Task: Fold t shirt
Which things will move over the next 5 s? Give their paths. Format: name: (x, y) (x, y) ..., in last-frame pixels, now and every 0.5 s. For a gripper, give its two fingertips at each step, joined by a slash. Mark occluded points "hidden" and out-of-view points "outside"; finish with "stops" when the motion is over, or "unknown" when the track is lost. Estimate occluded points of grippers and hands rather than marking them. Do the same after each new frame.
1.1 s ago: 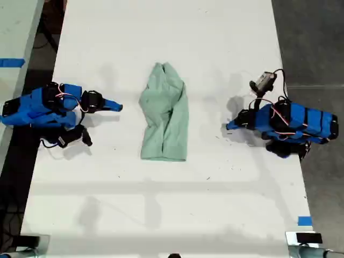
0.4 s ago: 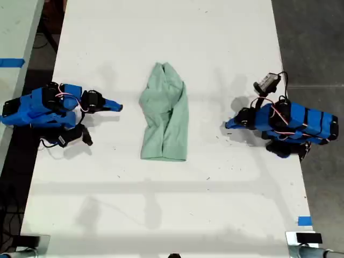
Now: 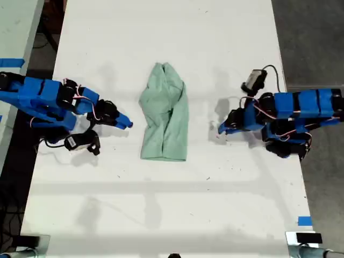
green t-shirt: (164, 114) (164, 114) (164, 114) (166, 110) (169, 105) (170, 101) stops
robot's left gripper: (132, 128)/(134, 127) (147, 149)/(157, 149) (151, 151)/(151, 151) (149, 168)/(149, 168) (153, 100)/(154, 100) (145, 59)/(152, 55) (117, 96)/(117, 96) (121, 118)/(121, 118) stops
robot's right gripper: (222, 130)/(227, 131) (193, 141)/(201, 142) (181, 148)/(184, 148) (181, 163)/(182, 163) (181, 99)/(184, 100) (205, 69)/(218, 77) (225, 108)/(226, 108) (229, 129)/(230, 129) stops

